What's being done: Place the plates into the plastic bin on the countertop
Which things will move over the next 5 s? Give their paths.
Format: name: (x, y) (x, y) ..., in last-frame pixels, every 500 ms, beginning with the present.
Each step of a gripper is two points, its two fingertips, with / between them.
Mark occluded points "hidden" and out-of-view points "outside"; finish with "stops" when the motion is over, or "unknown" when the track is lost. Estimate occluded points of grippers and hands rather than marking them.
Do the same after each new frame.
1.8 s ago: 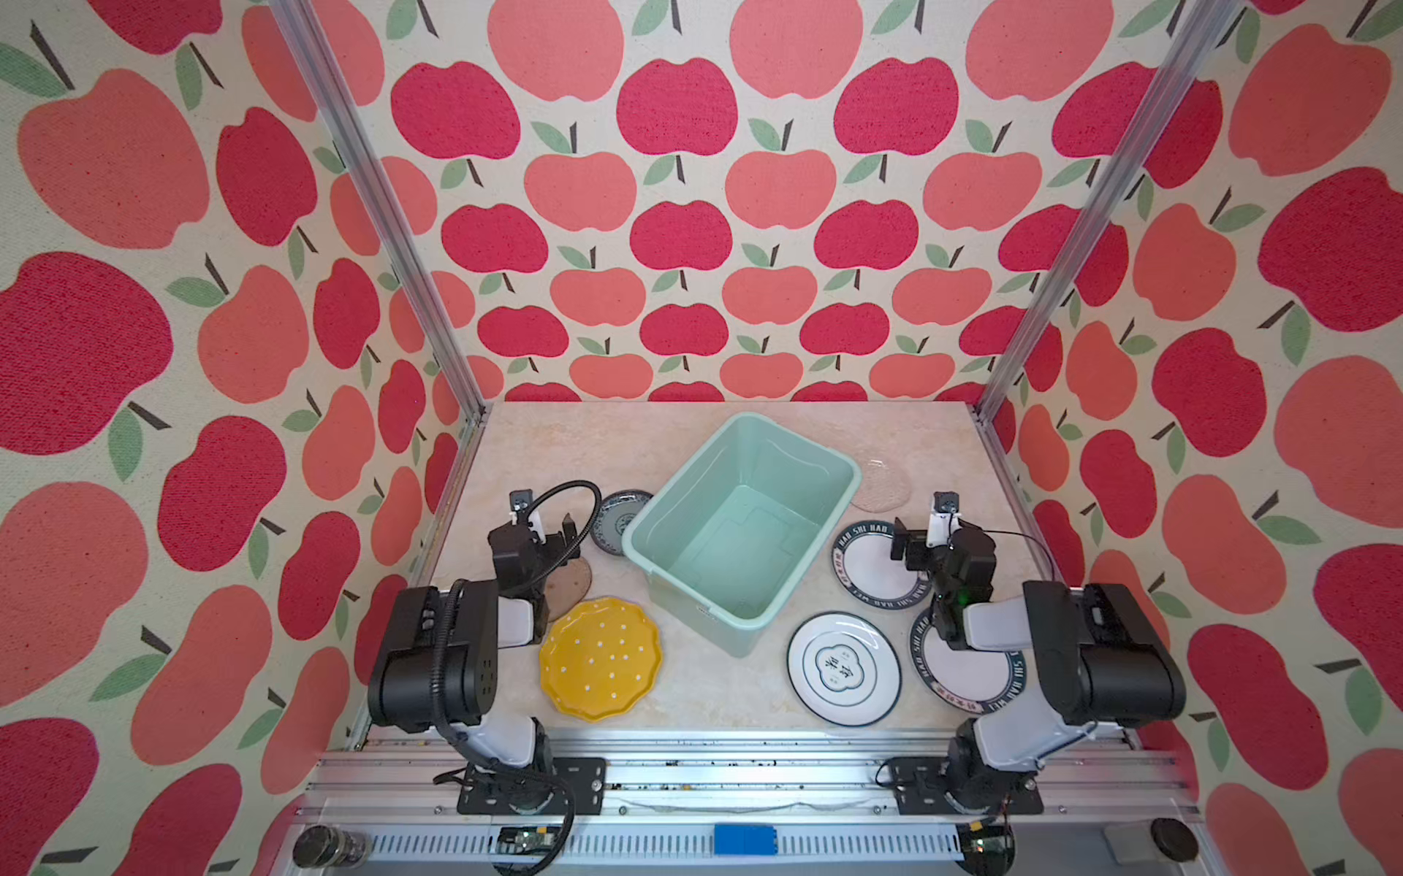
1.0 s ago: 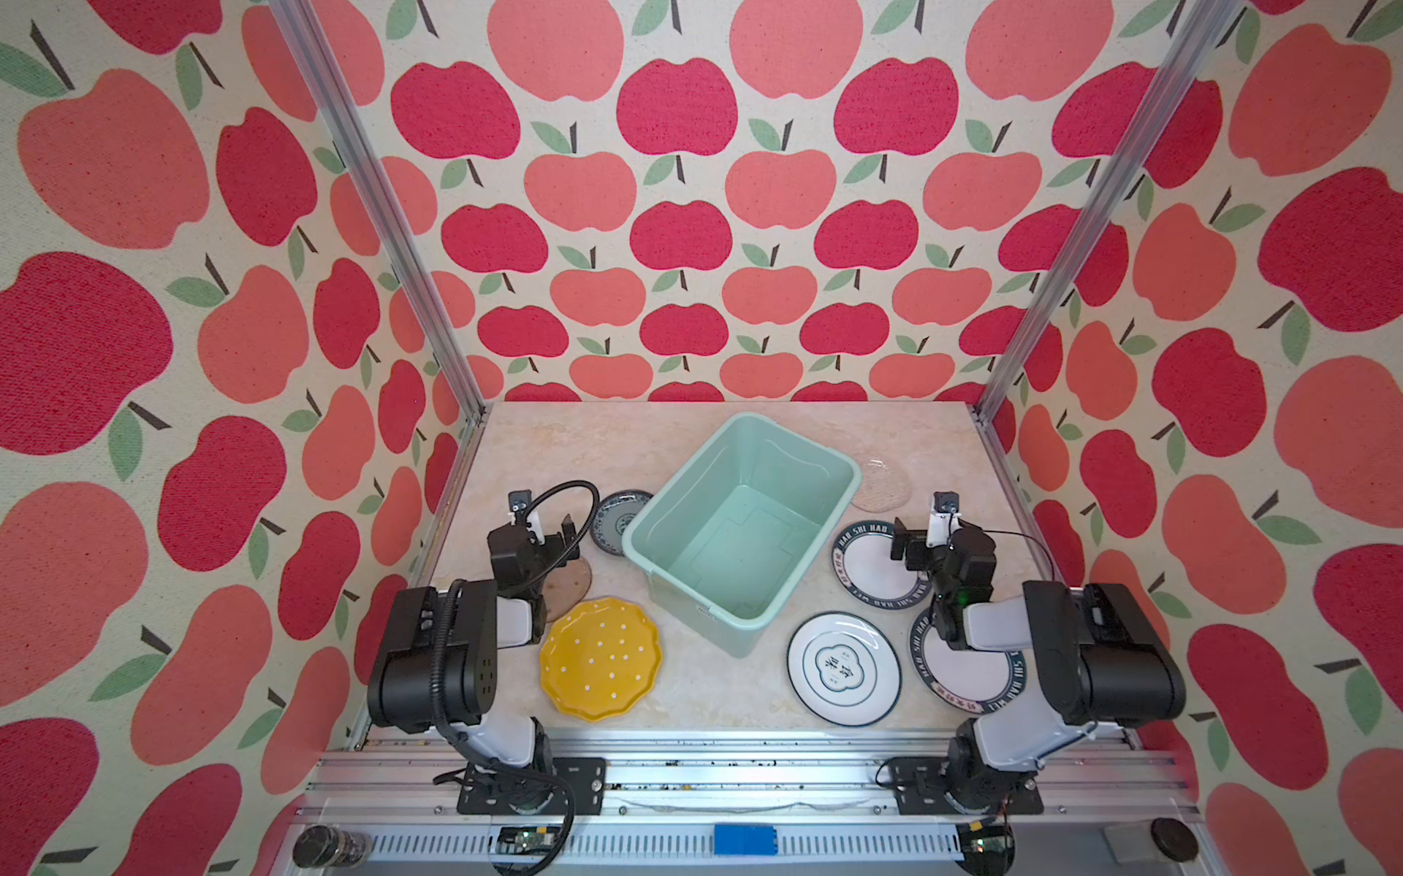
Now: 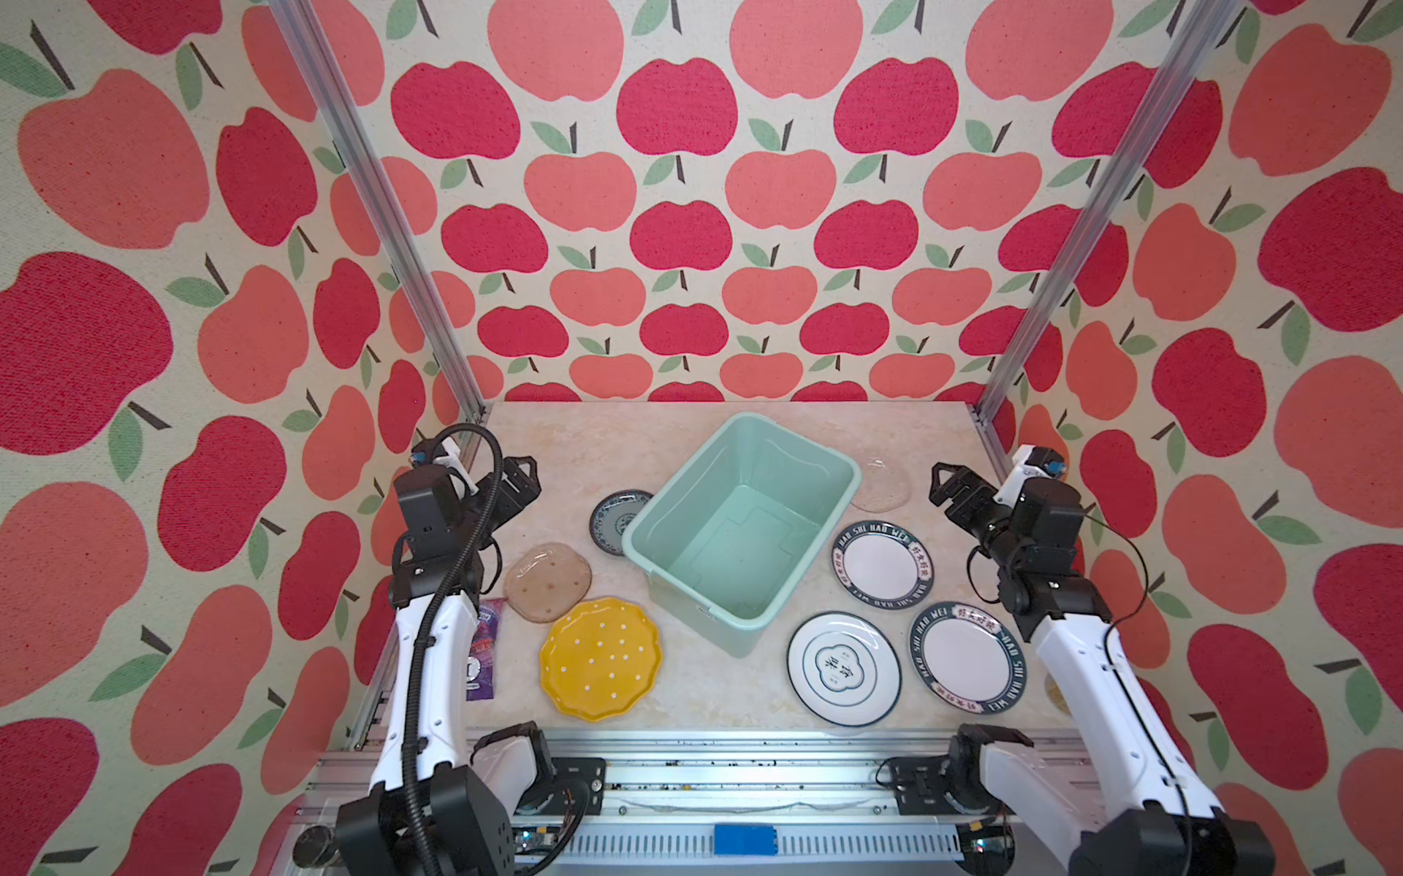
robot's left gripper: (490, 492)/(531, 461) (525, 544)/(574, 507) (530, 604)/(593, 581) (548, 593)/(609, 579) (549, 597)/(604, 578) (561, 596)/(611, 580) (568, 610)/(615, 594) (564, 615)/(612, 602) (556, 622)/(605, 609) stops
robot's right gripper: (936, 466)/(975, 494) (872, 495)/(910, 519) (718, 569)/(769, 566) (606, 603)/(661, 621) (594, 651)/(641, 679) (604, 645)/(646, 676) (617, 651)/(657, 687) stops

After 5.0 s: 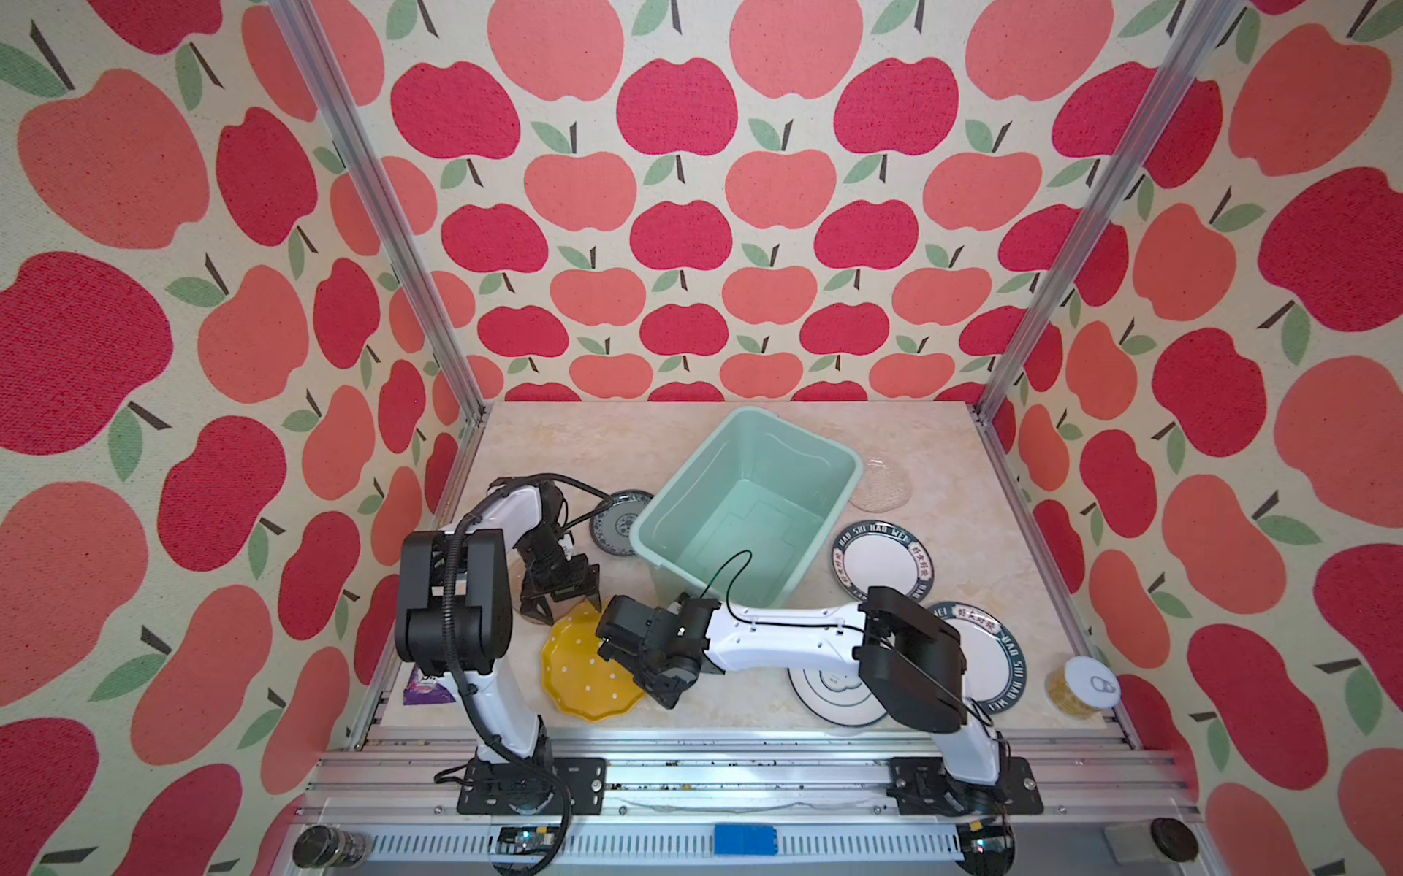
yellow dotted plate: (601, 657) (601, 652) (601, 646) (603, 637) (602, 629) (602, 630) (606, 638) (589, 643) (598, 597) (632, 531) (712, 481)
robot's left gripper: (556, 623)/(601, 610) (557, 621)/(601, 609) (559, 615)/(602, 604) (561, 614)/(603, 603) (565, 612)/(606, 600) (570, 611)/(611, 596) (574, 608)/(616, 593) (558, 568)/(604, 550) (486, 545)/(540, 510) (518, 517)/(561, 480) (601, 510)/(634, 490)
robot's right gripper: (609, 652)/(652, 686) (606, 653)/(648, 685) (602, 654)/(642, 678) (607, 640)/(643, 657) (600, 627)/(620, 636) (610, 631)/(620, 636) (621, 641)/(632, 646) (610, 639)/(622, 645) (594, 615)/(607, 618) (645, 534)/(657, 535) (754, 473)/(762, 479)

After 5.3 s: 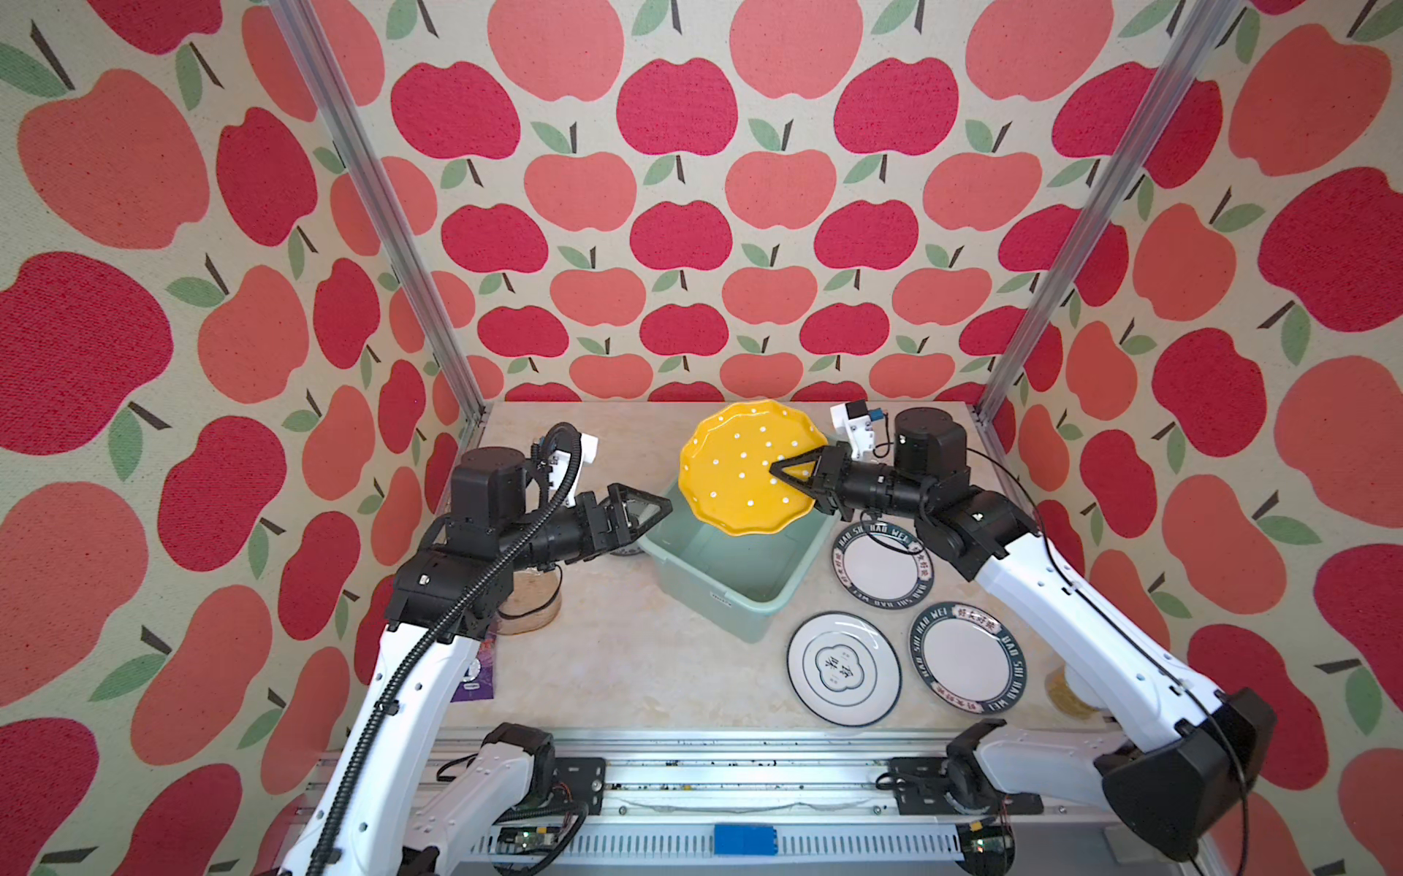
yellow dotted plate: (752, 466) (739, 456) (735, 457) (739, 456) (730, 465) (721, 475) (735, 494) (750, 498) (757, 497) (759, 508) (750, 525)
robot's left gripper: (637, 520)/(669, 505) (661, 500)/(683, 486) (689, 481)/(698, 474) (694, 479)/(699, 473) (684, 513)/(693, 507) (682, 499)/(691, 491) (703, 520)/(711, 510) (726, 519)/(731, 507) (734, 519)/(738, 508) (736, 525)/(741, 515) (732, 550)/(738, 540)
robot's right gripper: (771, 467)/(776, 474) (757, 456)/(760, 463) (757, 457)/(759, 464) (759, 447)/(765, 461) (825, 428)/(847, 449) (850, 438)/(875, 460) (858, 440)/(884, 462) (864, 444)/(888, 466) (864, 447)/(889, 469) (872, 461)/(898, 483) (877, 472)/(903, 493)

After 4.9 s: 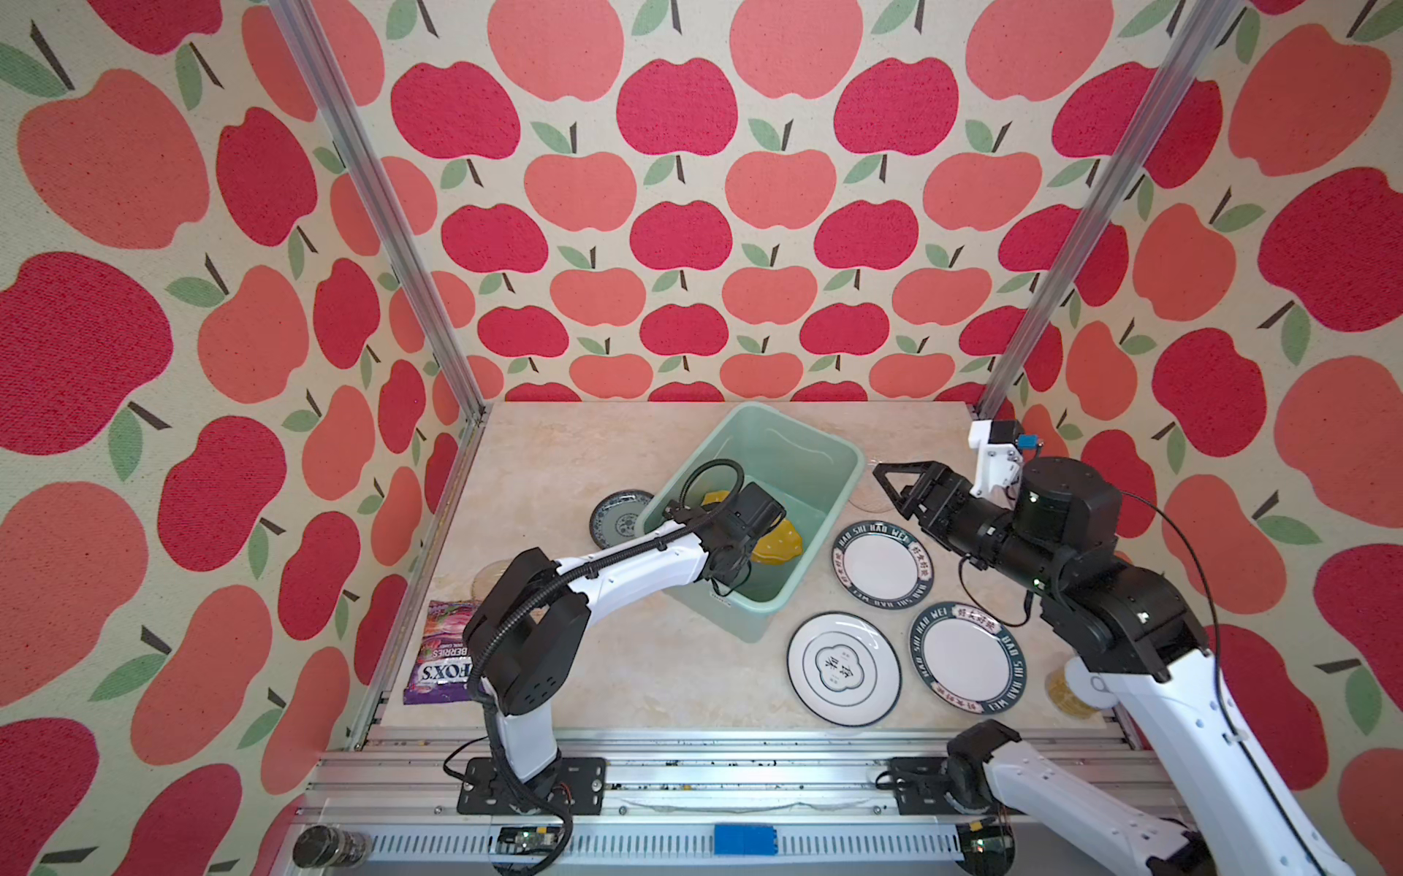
robot's left gripper: (732, 549)/(738, 539) (736, 550)/(742, 538) (742, 550)/(754, 526) (726, 570)/(745, 537) (710, 564)/(740, 525) (716, 479)/(776, 476) (694, 542)/(739, 606) (751, 572)/(772, 645) (830, 581)/(848, 651) (864, 563)/(892, 627) (867, 555)/(897, 619)
robot's right gripper: (877, 468)/(902, 490) (880, 477)/(906, 499) (883, 481)/(910, 503) (882, 481)/(909, 503) (882, 481)/(909, 503) (879, 509)/(912, 531) (877, 566)/(915, 588) (898, 553)/(931, 581) (914, 554)/(948, 580) (917, 553)/(942, 574) (907, 549)/(924, 568)

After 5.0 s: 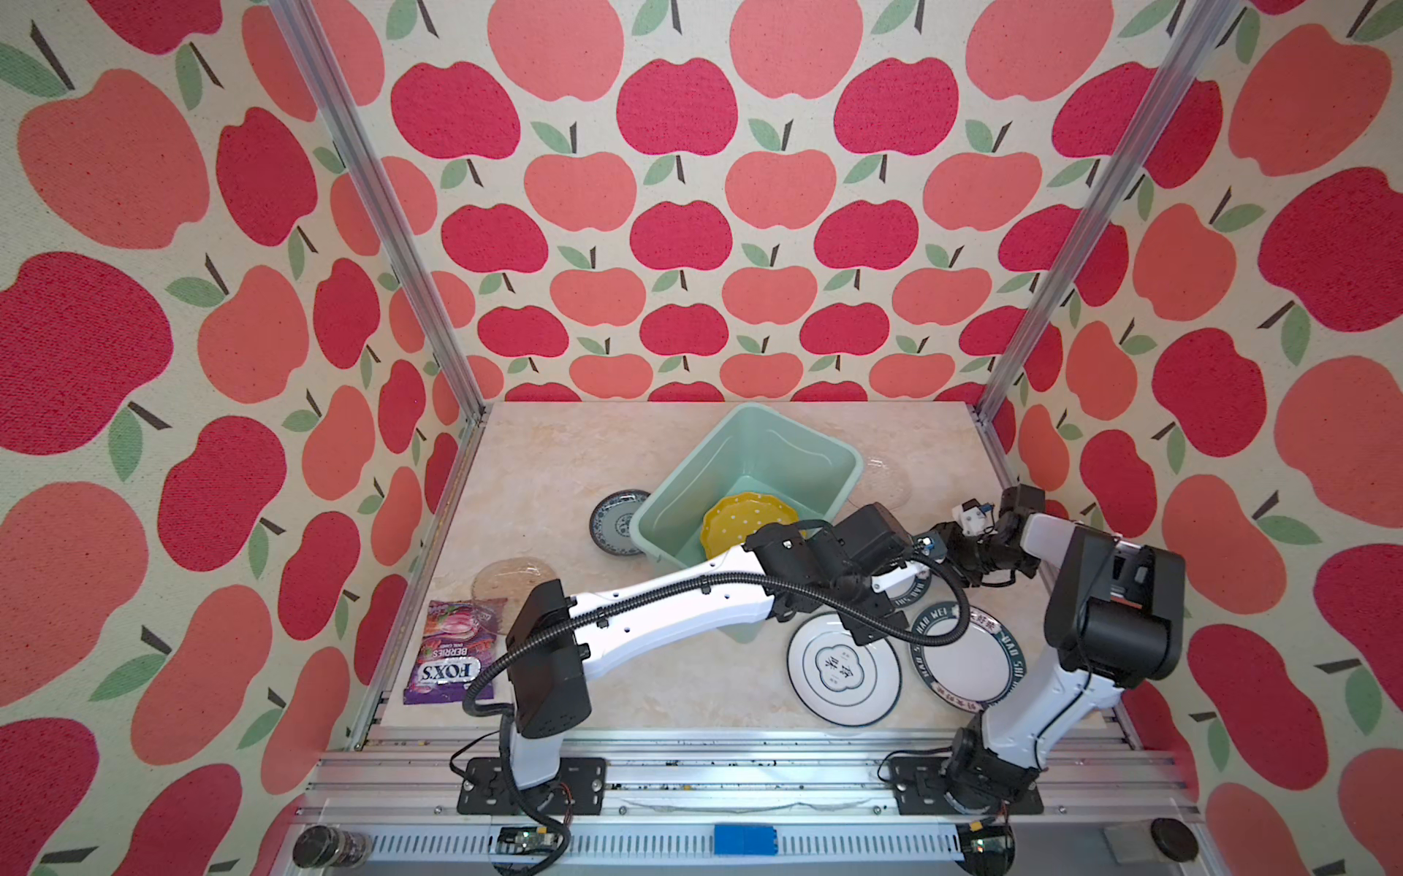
white plate with lettered green rim: (881, 563) (879, 561) (877, 558) (875, 556) (886, 554) (923, 521) (914, 449) (807, 458) (783, 458) stops
robot's left gripper: (867, 555)/(897, 619) (866, 554)/(897, 618) (864, 556)/(894, 620) (861, 554)/(891, 617) (849, 523)/(886, 584) (821, 463)/(880, 518) (702, 448)/(758, 455) (715, 483)/(746, 463) (724, 479)/(746, 462) (731, 473)/(741, 464) (730, 468)/(732, 466)
robot's right gripper: (907, 549)/(924, 568) (893, 546)/(905, 562) (883, 544)/(892, 558) (877, 546)/(881, 551) (890, 548)/(892, 551) (951, 508)/(954, 511) (946, 434)/(949, 436) (837, 436)/(839, 438) (811, 439)/(813, 441) (803, 432)/(805, 435) (799, 429)/(805, 438)

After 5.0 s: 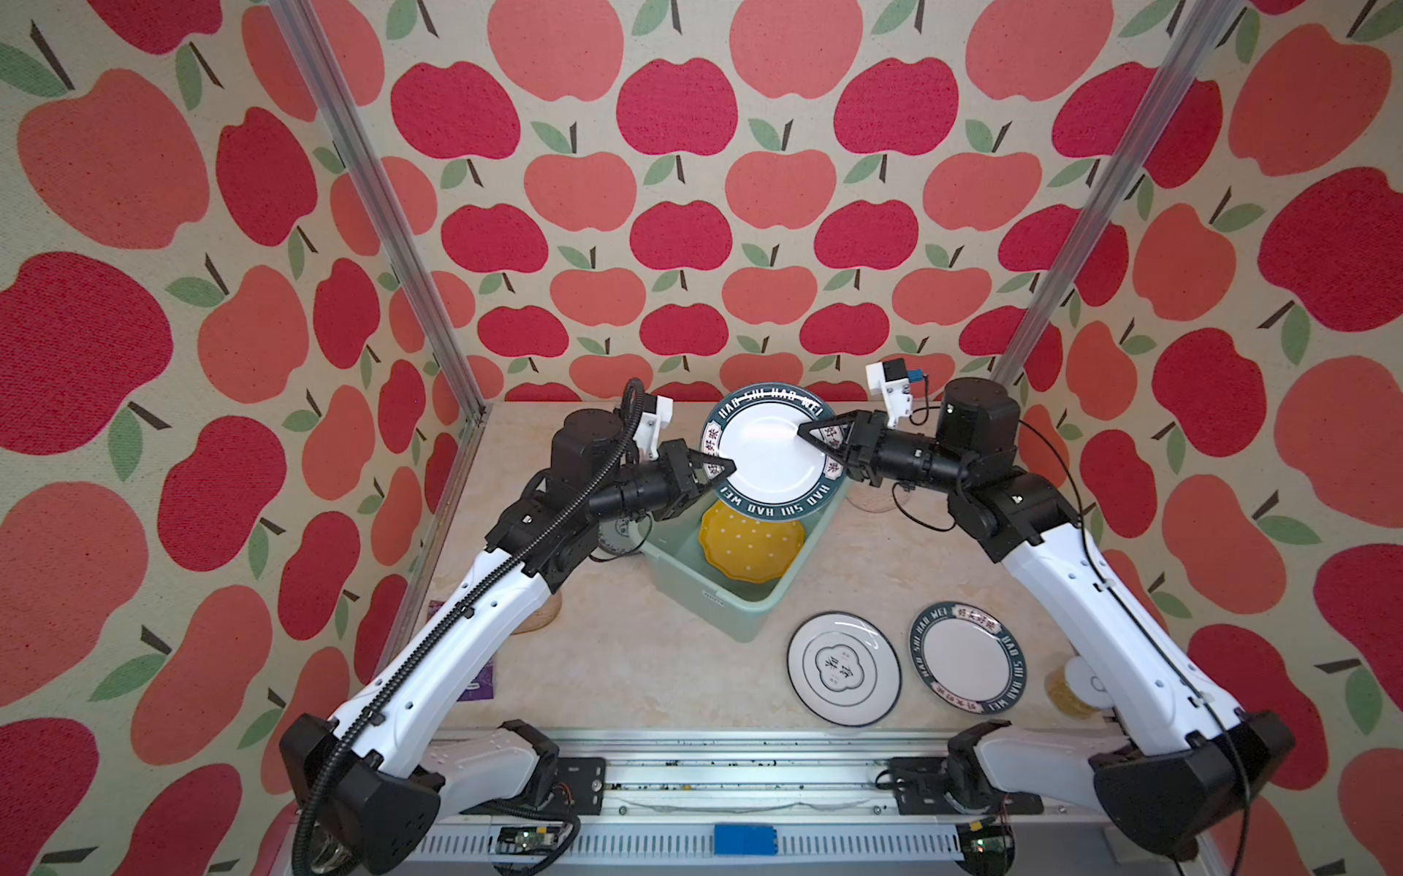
white plate with lettered green rim: (774, 453) (737, 464) (743, 454) (748, 469) (748, 480) (748, 493) (748, 499) (748, 515) (750, 523) (752, 534) (752, 537)
robot's left gripper: (730, 468)/(732, 466) (705, 484)/(707, 482) (725, 478)/(727, 475) (733, 502)/(734, 499) (729, 508)/(730, 505) (736, 521)/(737, 518) (739, 525)/(740, 522) (737, 537)/(738, 534) (736, 551)/(740, 542) (731, 568)/(738, 552) (729, 577)/(747, 541)
robot's right gripper: (799, 429)/(805, 438) (862, 425)/(880, 444) (888, 420)/(906, 441) (912, 417)/(926, 439) (913, 428)/(927, 449) stops

